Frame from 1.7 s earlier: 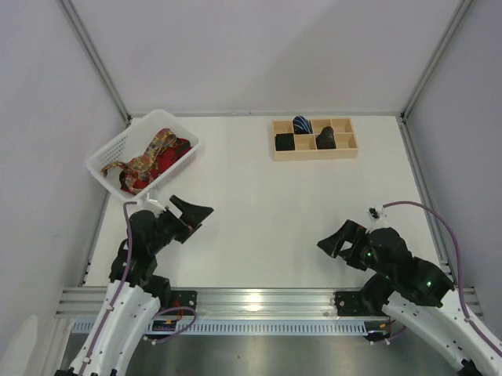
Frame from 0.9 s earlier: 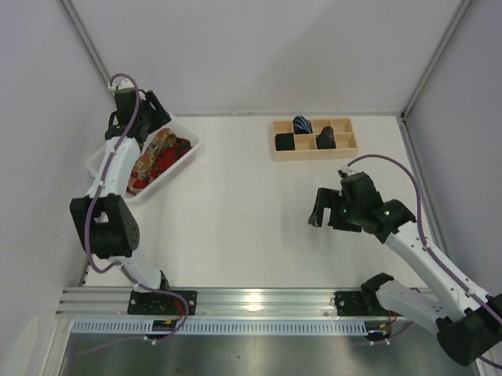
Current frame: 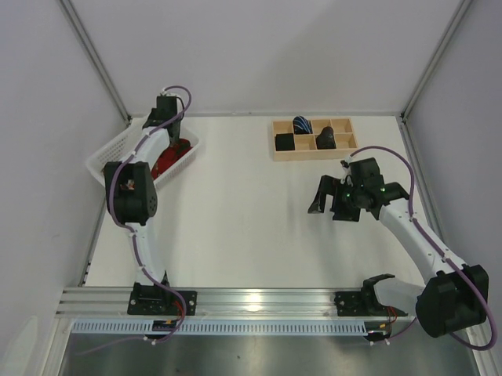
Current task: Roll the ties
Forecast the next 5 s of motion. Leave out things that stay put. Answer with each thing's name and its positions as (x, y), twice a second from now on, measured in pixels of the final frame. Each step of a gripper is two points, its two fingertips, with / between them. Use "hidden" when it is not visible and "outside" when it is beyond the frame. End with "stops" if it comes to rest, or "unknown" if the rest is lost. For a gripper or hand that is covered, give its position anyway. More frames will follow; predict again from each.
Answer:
multicolored patterned tie: (144, 161) (144, 161) (145, 159) (157, 129) (184, 147) (215, 230) (237, 223) (255, 221) (255, 222) (250, 222) (250, 222)
robot's left gripper: (156, 136)/(169, 137) (158, 140)/(168, 141) (154, 136)/(154, 136) (144, 89)/(144, 89) (157, 119)/(157, 119) (220, 199)/(220, 199) (253, 185)/(253, 185) (260, 189)/(260, 189) (260, 190)/(260, 190) (260, 189)/(260, 189) (259, 226)/(259, 226)
robot's right gripper: (310, 211)/(333, 217) (309, 210)/(332, 217) (309, 211)/(331, 218) (307, 201)/(329, 206) (297, 188)/(320, 190) (306, 205)/(329, 208) (291, 215)/(305, 214) (262, 219)/(270, 212) (255, 223)/(260, 218) (255, 224)/(255, 224) (253, 193)/(253, 193)

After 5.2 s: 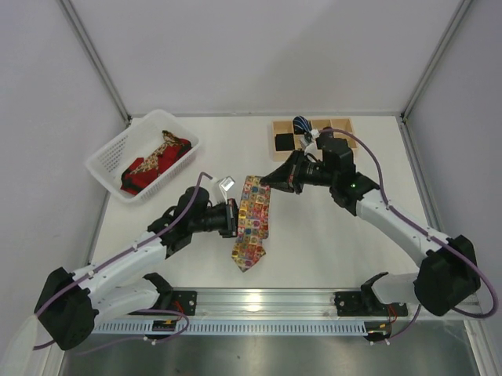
multicolored patterned tie: (253, 222) (259, 211) (253, 210) (248, 206) (245, 207) (246, 212) (247, 218) (248, 222) (249, 222) (243, 222) (241, 232)
robot's left gripper: (258, 232)/(258, 232) (263, 233)/(263, 233) (265, 241)/(265, 241) (253, 206)/(253, 206) (245, 210)/(245, 210) (236, 209)/(236, 209) (216, 230)/(233, 219) (220, 181)/(244, 183) (225, 170)/(245, 184) (240, 169)/(248, 175) (226, 176)/(226, 176)
robot's right gripper: (262, 180)/(262, 180) (249, 168)/(251, 172) (253, 140)/(264, 152) (287, 202)/(293, 203) (257, 239)/(257, 239) (254, 249)/(254, 249) (274, 256)/(274, 256) (318, 246)/(318, 246) (318, 222)/(318, 222) (313, 227)/(313, 227) (307, 229)/(307, 229)

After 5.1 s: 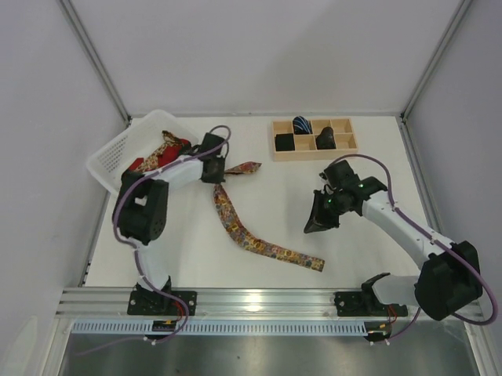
multicolored patterned tie: (241, 233) (241, 254) (243, 272) (244, 275) (258, 255) (268, 241) (268, 241) (266, 241) stops
robot's left gripper: (219, 182)/(219, 182) (216, 222)/(216, 222) (214, 231)/(214, 231) (201, 237)/(220, 226) (202, 205)/(224, 199) (227, 216)/(252, 224) (237, 226)/(244, 229) (233, 215)/(233, 215) (167, 235)/(188, 224) (195, 223)/(213, 216) (181, 214)/(203, 205)
robot's right gripper: (305, 231)/(305, 231) (310, 263)/(310, 263) (315, 263)/(317, 264) (315, 259)/(316, 259) (346, 216)/(348, 217) (339, 182)/(356, 190) (334, 198)/(350, 207) (317, 211)/(332, 218) (309, 212)/(324, 220) (316, 215)/(326, 220) (334, 214)/(340, 218)

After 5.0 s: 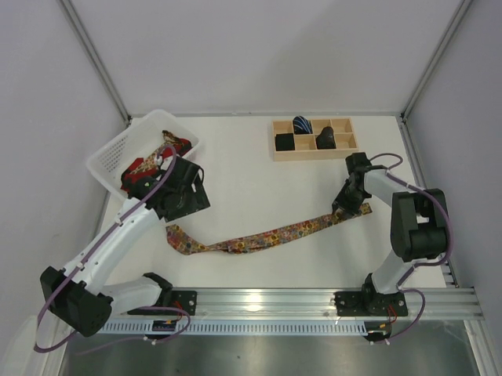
multicolored patterned tie: (263, 240) (283, 233) (283, 231) (279, 224) (254, 229) (254, 229) (253, 229) (247, 230) (243, 230) (235, 230) (235, 230)
robot's left gripper: (181, 214)/(203, 205) (188, 220)/(213, 210) (205, 232)/(215, 227) (189, 209)/(189, 209) (174, 243)/(190, 227) (218, 225)/(218, 225) (201, 229)/(201, 229) (177, 231)/(178, 230) (153, 244)/(153, 244) (162, 224)/(163, 223) (249, 194)/(251, 194)
robot's right gripper: (335, 213)/(341, 217) (355, 208)/(361, 213) (352, 206)/(358, 211) (344, 206)/(350, 211) (335, 210)/(343, 216) (336, 214)/(337, 214) (332, 219)/(332, 219) (322, 207)/(329, 209) (329, 206)/(336, 209) (338, 209)/(342, 212) (346, 216)/(349, 217)

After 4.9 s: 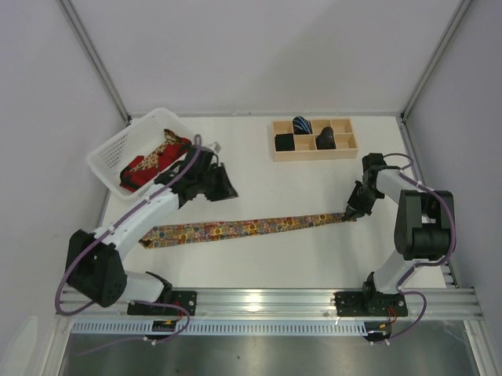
multicolored patterned tie: (235, 230) (235, 230) (233, 230) (200, 236) (198, 237) (198, 237) (196, 237) stops
robot's left gripper: (233, 195)/(235, 195) (314, 206)/(315, 206) (300, 226)/(300, 226) (266, 232)/(266, 232) (290, 221)/(291, 221) (295, 232)/(296, 232) (295, 232)/(296, 232) (294, 233)/(294, 233) (294, 233)/(294, 233) (294, 234)/(294, 234) (282, 230)/(282, 230)
robot's right gripper: (347, 216)/(349, 217) (353, 206)/(361, 212) (352, 206)/(358, 210) (333, 209)/(341, 214) (316, 219)/(323, 224) (312, 223)/(319, 227) (312, 225)/(319, 229) (312, 226)/(317, 229) (314, 226)/(314, 226) (303, 222)/(303, 222) (303, 220)/(303, 220)

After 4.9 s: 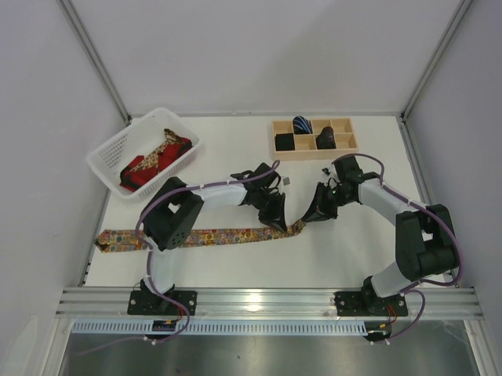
robot's left gripper: (286, 231)/(286, 231) (268, 235)/(268, 235) (267, 235)/(267, 235) (263, 234)/(263, 234) (265, 229)/(265, 229) (266, 230)/(266, 230) (270, 231)/(270, 231) (272, 238)/(272, 238) stops
robot's right gripper: (304, 220)/(304, 220) (295, 223)/(295, 223) (275, 228)/(276, 228) (270, 230)/(273, 232) (267, 233)/(271, 234) (269, 231)/(269, 231) (278, 217)/(280, 218) (285, 230)/(285, 230) (282, 235)/(282, 235) (289, 229)/(294, 232) (283, 234)/(287, 236)

